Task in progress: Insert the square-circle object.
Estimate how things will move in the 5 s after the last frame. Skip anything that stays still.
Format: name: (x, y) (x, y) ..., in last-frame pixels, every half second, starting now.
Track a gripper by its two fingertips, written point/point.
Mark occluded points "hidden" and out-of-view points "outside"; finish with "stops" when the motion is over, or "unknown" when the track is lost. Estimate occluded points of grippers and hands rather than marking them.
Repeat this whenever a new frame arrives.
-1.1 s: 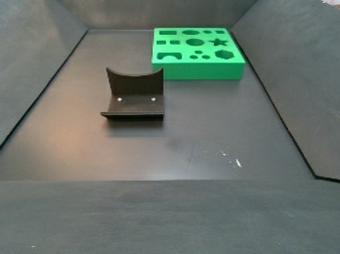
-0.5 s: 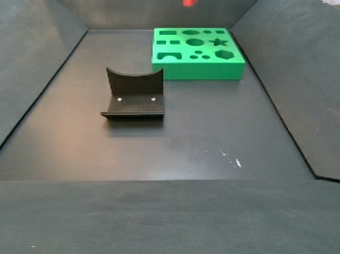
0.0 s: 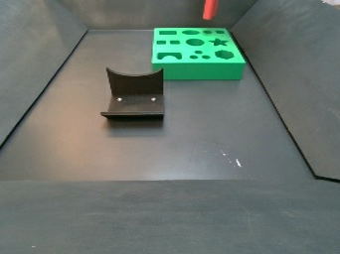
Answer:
red square-circle peg: (212, 2) (213, 4) (216, 9) (218, 13) (219, 14) (219, 15) (219, 16) (219, 18) (218, 17) (218, 18) (215, 20)
robot gripper: outside outside (224, 8)/(218, 5) (224, 10)/(219, 6) (224, 12)/(220, 8) (224, 13)/(220, 9) (224, 15)/(220, 11) (223, 18)/(219, 13) (221, 17)/(218, 12) (221, 18)/(218, 13) (219, 20)/(215, 16)

